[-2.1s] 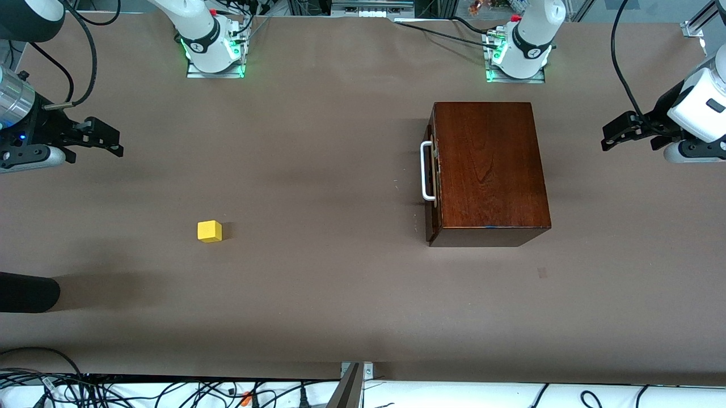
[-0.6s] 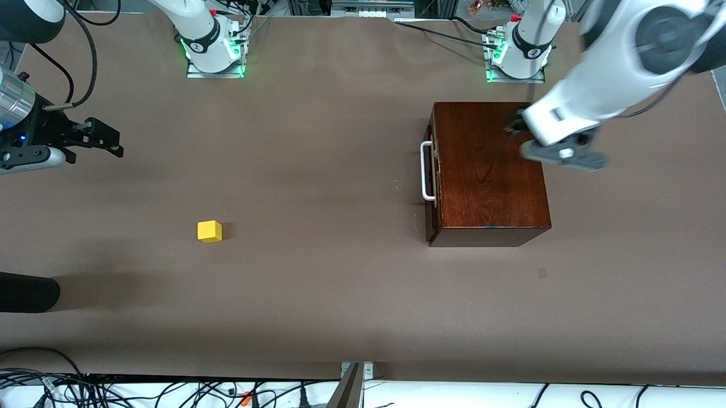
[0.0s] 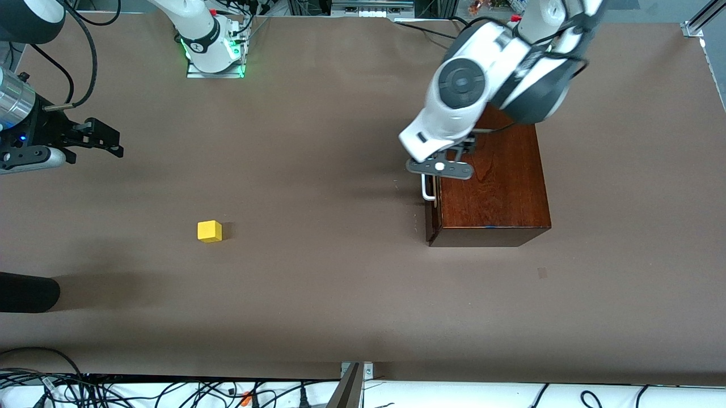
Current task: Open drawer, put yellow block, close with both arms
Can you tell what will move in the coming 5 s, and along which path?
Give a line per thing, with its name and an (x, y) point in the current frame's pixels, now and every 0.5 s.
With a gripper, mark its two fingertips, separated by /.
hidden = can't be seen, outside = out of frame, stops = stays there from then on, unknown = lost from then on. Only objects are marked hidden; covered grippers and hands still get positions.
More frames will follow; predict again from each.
wooden drawer with white handle: (478, 171) (478, 171) (478, 171) (478, 171) (469, 171) (459, 171) (447, 171) stops
robot's left gripper: (419, 146)/(456, 151) (393, 156)/(426, 158) (394, 167)/(425, 168) (395, 170)/(425, 170) (386, 171)/(417, 170) (374, 171)/(405, 169) (360, 167)/(392, 166) (357, 166)/(389, 165) (359, 160)/(392, 159) (431, 153)/(473, 155) (551, 144)/(596, 150)
robot's right gripper: (76, 159)/(120, 154) (76, 159)/(120, 154) (77, 159)/(121, 154) (77, 159)/(121, 154) (77, 159)/(121, 154) (77, 159)/(121, 154) (77, 159)/(121, 154) (77, 159)/(121, 154) (77, 159)/(121, 154) (80, 164)/(123, 158) (117, 197)/(155, 192)

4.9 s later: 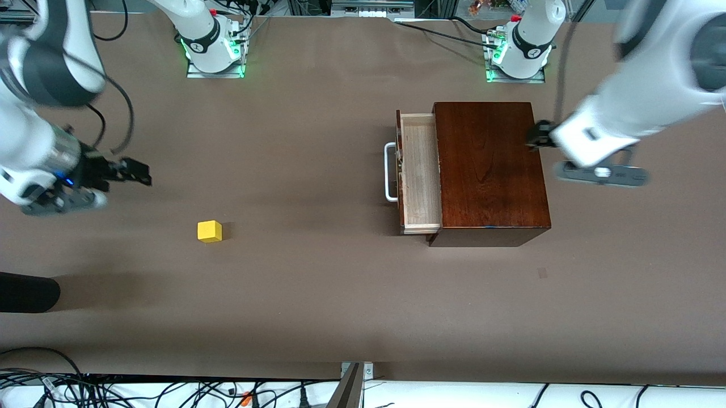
yellow block: (210, 231) (210, 231) (210, 231) (210, 231) (209, 233) (222, 227) (272, 192) (367, 151) (412, 138) (415, 142) (416, 148)
robot's left gripper: (533, 146)/(579, 151) (592, 140)/(637, 143) (601, 138)/(647, 139) (603, 137)/(649, 138) (604, 137)/(650, 138) (603, 136)/(650, 138) (603, 136)/(649, 137) (603, 136)/(649, 137) (603, 136)/(649, 137) (603, 135)/(649, 136) (599, 132)/(645, 133)
robot's right gripper: (109, 188)/(148, 183) (158, 227)/(192, 221) (185, 234)/(215, 230) (190, 232)/(218, 228) (197, 234)/(214, 231) (210, 231)/(229, 226) (256, 198)/(275, 186) (359, 155)/(373, 138) (409, 145)/(417, 128) (412, 150)/(416, 133) (415, 156)/(417, 140)

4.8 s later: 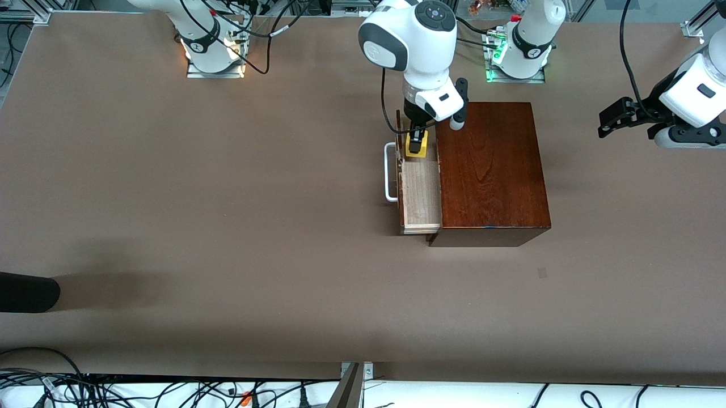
yellow block: (416, 144) (415, 154) (415, 157) (415, 160) (415, 160) (415, 160) (415, 160) (415, 160) (415, 160) (415, 160) hidden
robot's left gripper: (602, 133)/(647, 134) (598, 131)/(643, 131) (604, 131)/(629, 132) (616, 132)/(617, 132) (616, 132)/(617, 132) (618, 130)/(619, 130) (549, 133)/(549, 134) (421, 165)/(421, 165) (379, 173)/(379, 173) (375, 177)/(375, 177) (381, 181)/(381, 182)
robot's right gripper: (414, 151)/(416, 135) (413, 161)/(415, 145) (413, 165)/(414, 150) (413, 167)/(413, 151) (411, 163)/(414, 136) (313, 158)/(337, 124) (165, 168)/(209, 139) (78, 154)/(122, 135) (81, 139)/(126, 128) (90, 142)/(134, 134) (78, 144)/(123, 138)

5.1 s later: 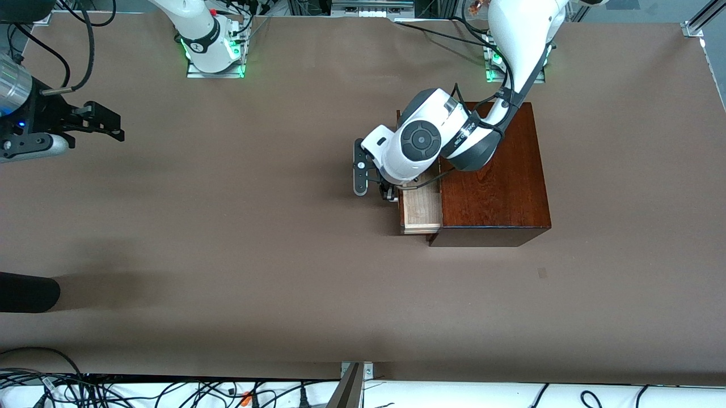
wooden drawer with white handle: (442, 171) (447, 171) (462, 171) (475, 171) stops
robot's left gripper: (381, 181)/(381, 182) (385, 181)/(385, 181) (400, 180)/(400, 181) (417, 184)/(417, 184) (419, 183)/(419, 184) (421, 176)/(422, 181) (513, 171)/(532, 204) (586, 152)/(625, 181) (599, 131)/(648, 137) (617, 141)/(668, 141) (607, 140)/(654, 140)

